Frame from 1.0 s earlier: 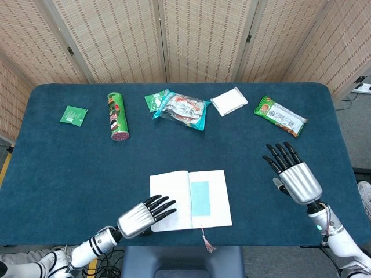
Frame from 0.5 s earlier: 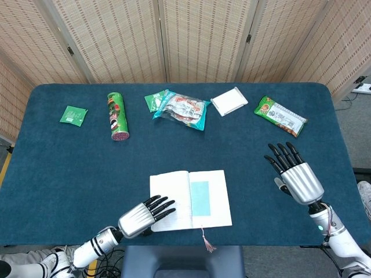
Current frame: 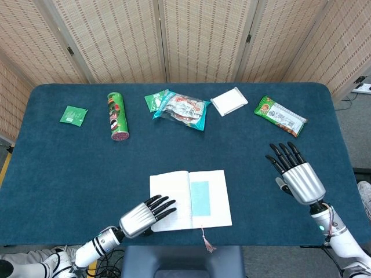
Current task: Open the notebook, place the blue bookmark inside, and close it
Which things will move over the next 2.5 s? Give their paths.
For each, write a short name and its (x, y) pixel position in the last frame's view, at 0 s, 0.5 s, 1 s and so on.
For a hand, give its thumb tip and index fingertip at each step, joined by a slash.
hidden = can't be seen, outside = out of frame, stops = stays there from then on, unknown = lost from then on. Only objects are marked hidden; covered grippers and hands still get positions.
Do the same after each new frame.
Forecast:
notebook with cream and yellow cover: (191, 200) (191, 200) (194, 198) (204, 196) (211, 196) (212, 197)
left robot hand: (157, 231)/(176, 209) (160, 231)/(179, 208) (163, 226)/(180, 201) (175, 217)/(190, 187) (193, 216)/(210, 185) (188, 208)/(204, 176)
right robot hand: (277, 178)/(266, 156) (278, 178)/(268, 155) (280, 178)/(270, 154) (282, 174)/(273, 150) (285, 173)/(276, 148) (288, 174)/(279, 149)

